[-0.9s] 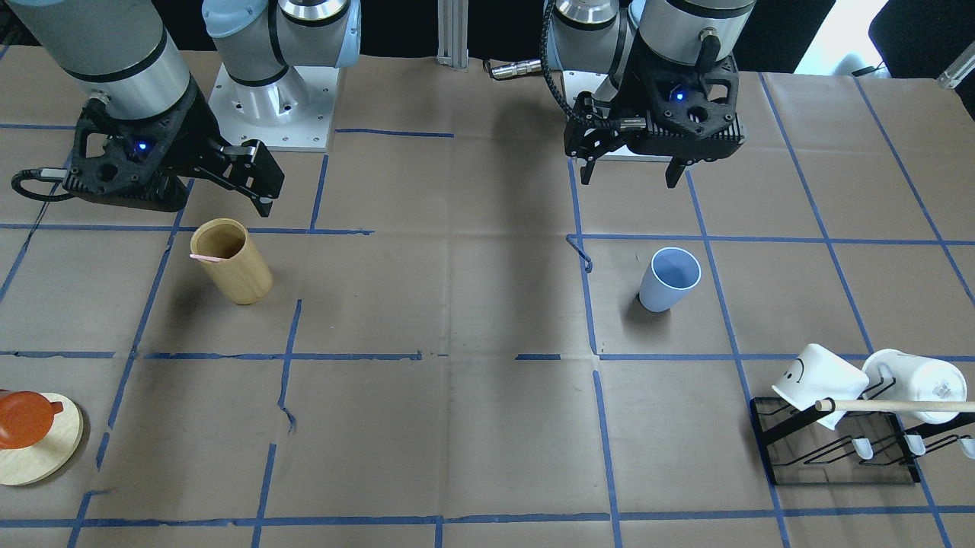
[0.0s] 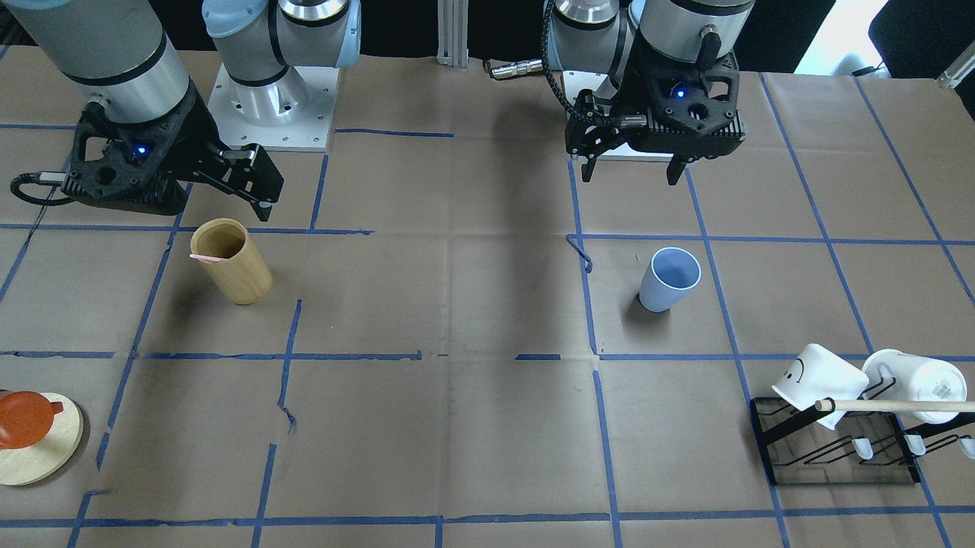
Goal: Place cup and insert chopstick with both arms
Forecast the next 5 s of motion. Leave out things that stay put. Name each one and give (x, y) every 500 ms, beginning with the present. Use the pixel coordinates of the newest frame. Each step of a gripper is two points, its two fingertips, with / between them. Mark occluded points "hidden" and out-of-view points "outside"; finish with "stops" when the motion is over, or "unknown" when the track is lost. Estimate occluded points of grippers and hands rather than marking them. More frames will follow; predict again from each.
light blue cup: (669, 280) (669, 280) (669, 280) (669, 280) (669, 280) (654, 285) (617, 299) (560, 312) (466, 320) (457, 323) (449, 326)
pink chopstick: (221, 263) (221, 263) (221, 263) (221, 263) (221, 263) (221, 263) (221, 263) (209, 253) (172, 223) (182, 237) (191, 251)
robot's left gripper: (666, 179)/(589, 176) (687, 185)/(611, 182) (716, 232)/(651, 226) (696, 260)/(641, 253) (679, 272)/(630, 266) (657, 276)/(645, 274) (644, 284)/(641, 284) (532, 312)/(529, 312) (440, 319)/(436, 320) (443, 313)/(423, 319) (485, 285)/(423, 296)
robot's right gripper: (265, 215)/(187, 206) (223, 215)/(143, 209) (187, 224)/(108, 221) (216, 247)/(144, 245) (237, 256)/(171, 254) (233, 262)/(181, 260) (206, 265)/(202, 264) (174, 255)/(169, 254) (133, 221)/(128, 220) (156, 221)/(150, 221) (163, 241)/(157, 240)

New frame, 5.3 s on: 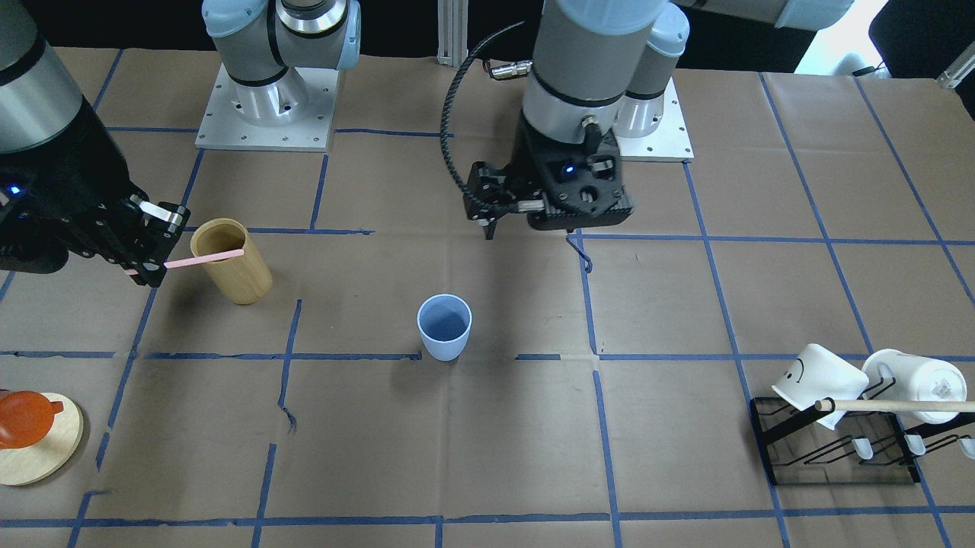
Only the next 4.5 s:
pink chopstick: (197, 260) (275, 319) hidden hidden hidden hidden hidden hidden hidden (445, 338)
robot's left gripper: (557, 231)/(485, 238) (659, 181)/(582, 179) (674, 183)/(597, 180) (663, 184)/(589, 184) (662, 180)/(588, 180) (661, 179)/(587, 178) (661, 176)/(587, 176) stops
robot's right gripper: (160, 275)/(153, 274) (249, 338)/(242, 337) (403, 390)/(397, 389) (432, 387)/(427, 386) (426, 370)/(421, 369) (425, 369)/(420, 367) (428, 372)/(417, 369) (445, 364)/(378, 349) (341, 288)/(259, 270) (273, 225)/(197, 208)

